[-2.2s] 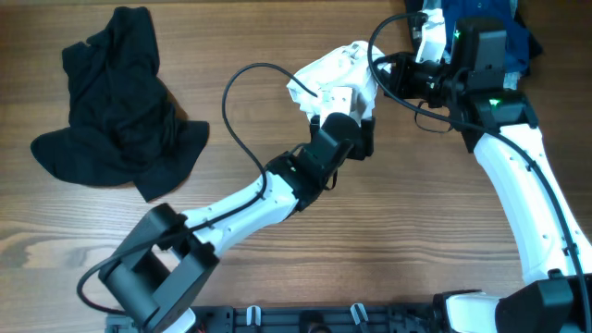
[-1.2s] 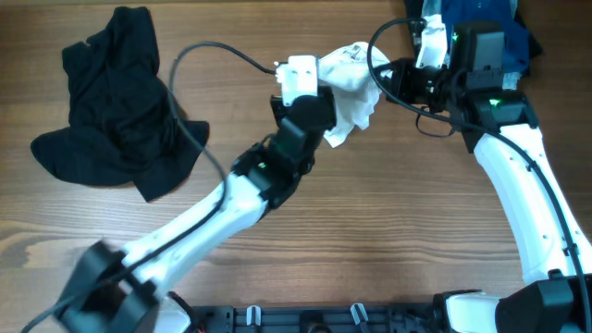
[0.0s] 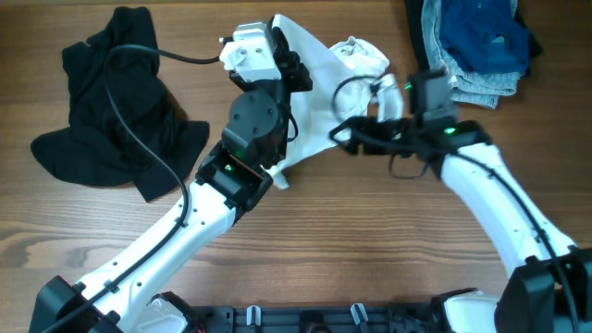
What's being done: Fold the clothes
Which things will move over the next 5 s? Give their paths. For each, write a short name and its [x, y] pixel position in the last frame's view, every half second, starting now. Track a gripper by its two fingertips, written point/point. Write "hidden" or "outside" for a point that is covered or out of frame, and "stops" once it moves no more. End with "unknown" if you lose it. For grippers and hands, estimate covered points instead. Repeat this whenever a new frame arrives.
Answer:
white Puma T-shirt: [314, 100] [300, 103] [285, 107] [267, 117] [257, 121] [262, 106] [262, 106] [262, 106] [262, 105] [260, 100] [260, 99]
robot's left gripper: [277, 18]/[277, 18] outside outside outside outside outside outside outside outside outside outside
robot's right gripper: [329, 138]/[354, 137] [304, 121]/[328, 123] [320, 101]/[343, 108] [324, 93]/[340, 93] [302, 116]/[316, 108] [259, 118]/[274, 108] [243, 90]/[263, 86] [240, 70]/[257, 69] [240, 56]/[241, 56] [290, 85]/[291, 85] [252, 106]/[262, 100]

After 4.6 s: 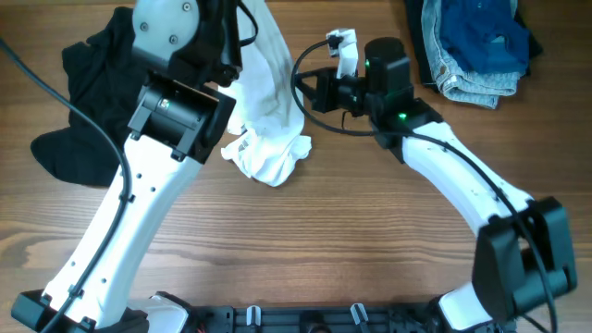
white Puma T-shirt: [260, 99] [260, 99] [260, 99] [260, 99] [264, 94] [275, 79] [278, 72] [290, 72] [428, 147] [432, 155] [429, 157]
robot's left gripper: outside outside outside outside outside outside outside outside outside outside [307, 54]/[328, 59]
robot's right gripper: [293, 79]/[293, 79] [246, 108]/[262, 100] [235, 102]/[265, 99] [221, 100]/[245, 101] [232, 106]/[232, 106] [353, 76]/[353, 76] [401, 3]/[401, 3] outside outside outside outside

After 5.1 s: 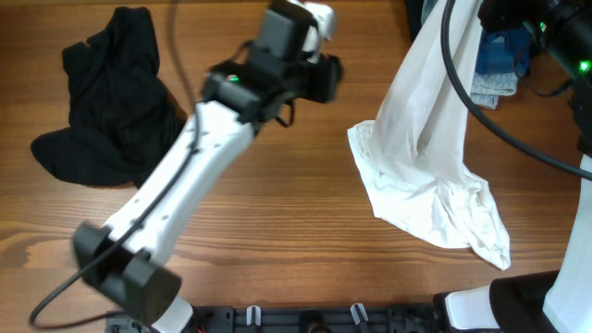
white Puma T-shirt: [428, 157] [429, 157] [430, 157] [430, 157] [428, 157] [429, 157] [430, 157] [365, 116] [276, 60] [271, 66] [244, 85]
robot's left gripper: [322, 68]/[346, 75] [339, 114]/[368, 124] [362, 128]/[403, 147] [376, 135]/[410, 153] [388, 141]/[422, 160] [369, 124]/[403, 139] [383, 120]/[408, 132] [349, 111]/[349, 111] outside [225, 36]/[225, 36] [150, 46]/[150, 46]

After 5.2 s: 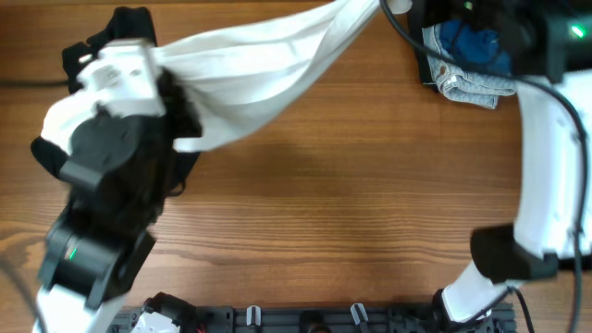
white Puma T-shirt: [213, 85] [260, 115] [289, 132] [291, 132] [291, 132] [291, 132] [291, 132] [289, 128] [284, 116] [271, 110] [265, 108]
robot's left gripper: [174, 54]/[175, 54] [309, 91]/[309, 91] [299, 97]/[341, 110] [204, 123]/[248, 110] [217, 150]/[251, 137] [216, 143]/[250, 136] [226, 143]/[236, 141] [225, 106]/[225, 106] [211, 68]/[211, 68] [186, 56]/[186, 56] [178, 54]/[178, 54]
robot's right gripper: outside [394, 17]/[394, 17] [393, 28]/[422, 30] [403, 22]/[437, 25] [390, 25]/[425, 27] [390, 27]/[425, 28] [392, 29]/[426, 30] [385, 53]/[412, 55] [322, 87]/[347, 82] [321, 113]/[346, 110] [311, 113]/[333, 111]

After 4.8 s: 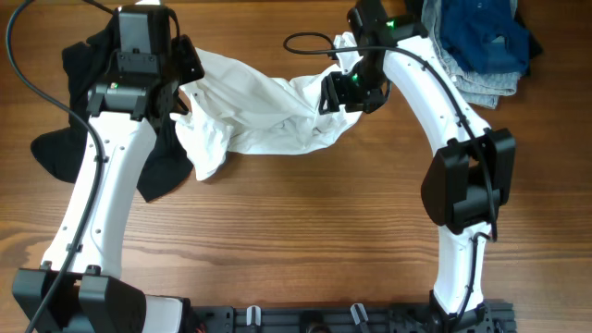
white Puma T-shirt: [265, 108] [265, 108] [265, 108] [279, 92] [291, 89] [286, 97] [282, 102] [292, 134] [308, 142] [314, 114] [305, 111]
robot's left gripper: [178, 54]/[178, 54] [178, 55]/[178, 54] [178, 55]/[178, 55] [174, 47]/[174, 47] [147, 24]/[147, 24] [144, 20]/[145, 20] [160, 29]/[160, 29] [106, 56]/[106, 56] [171, 10]/[172, 10] [186, 54]/[235, 53] [210, 131]/[253, 131]
robot's right gripper: [320, 111]/[344, 110] [309, 118]/[324, 117] [321, 126]/[323, 126] [390, 77]/[391, 77] [457, 49]/[457, 49] [452, 93]/[452, 94] [446, 96]/[447, 96] [494, 109]/[495, 109] [460, 79]/[460, 79] [435, 83]/[435, 83] [434, 85]/[435, 85]

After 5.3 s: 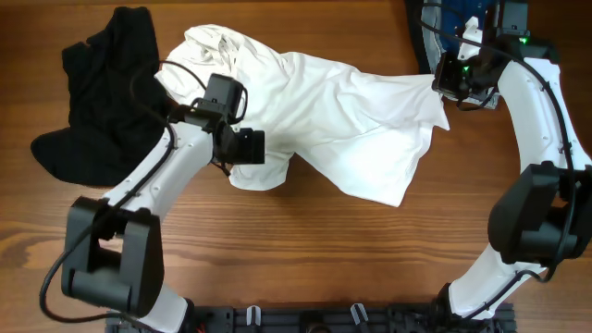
white Puma T-shirt: [305, 111] [305, 111] [309, 110] [322, 102] [302, 83] [265, 96] [299, 67] [277, 14] [298, 46] [306, 86] [310, 98]
robot's left gripper: [221, 155]/[260, 155] [233, 163]/[260, 167] [244, 153]/[244, 153] [170, 4]/[170, 4] outside outside outside outside [163, 15]/[163, 15] [181, 87]/[181, 87] [188, 147]/[188, 147]
robot's right gripper: [434, 85]/[435, 85] [434, 85]/[435, 85] [436, 85]/[436, 85] [473, 60]/[473, 60] [543, 32]/[543, 32] [535, 5]/[535, 5] outside outside [421, 29]/[421, 29] [426, 78]/[426, 78] [428, 140]/[428, 141]

